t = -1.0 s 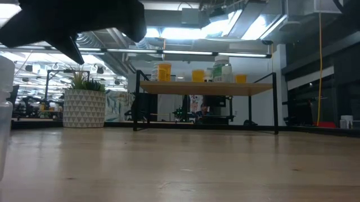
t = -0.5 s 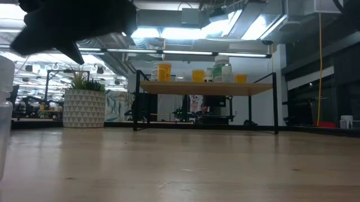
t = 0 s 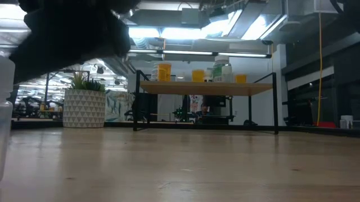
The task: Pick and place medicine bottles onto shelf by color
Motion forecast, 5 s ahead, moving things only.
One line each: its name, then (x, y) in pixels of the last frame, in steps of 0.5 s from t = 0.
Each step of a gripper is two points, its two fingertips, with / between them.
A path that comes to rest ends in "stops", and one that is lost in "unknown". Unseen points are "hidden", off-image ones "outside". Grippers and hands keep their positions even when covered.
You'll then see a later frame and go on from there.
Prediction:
clear bottle with white cap: (2, 118) (77, 67) (151, 16) (188, 51) (183, 68) (182, 72) (185, 72) stops
robot's left gripper: (84, 62)/(82, 62) (84, 62)/(82, 62) (84, 62)/(82, 62) (84, 62)/(82, 62) (84, 62)/(82, 62) (84, 62)/(82, 62) (84, 62)/(82, 62) (90, 52)/(88, 51) (89, 43)/(85, 41) (99, 42)/(97, 37) (100, 58)/(98, 54)
robot's right gripper: outside outside (131, 2)/(140, 5) (182, 46)/(190, 45) (178, 64)/(186, 64) (176, 64)/(189, 65) (172, 51)/(188, 54) (195, 16)/(206, 23) (226, 14)/(230, 24) outside/(231, 9) (265, 12)/(247, 36)

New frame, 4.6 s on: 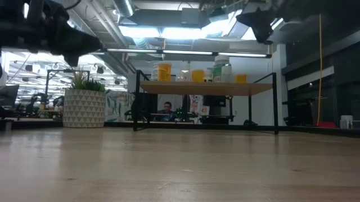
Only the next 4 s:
robot's left gripper: (101, 45)/(99, 40) (100, 58)/(98, 54) stops
robot's right gripper: outside/(236, 18) (267, 21)/(249, 44) (297, 59)/(273, 76) (339, 45)/(300, 60) (343, 19)/(304, 34) stops

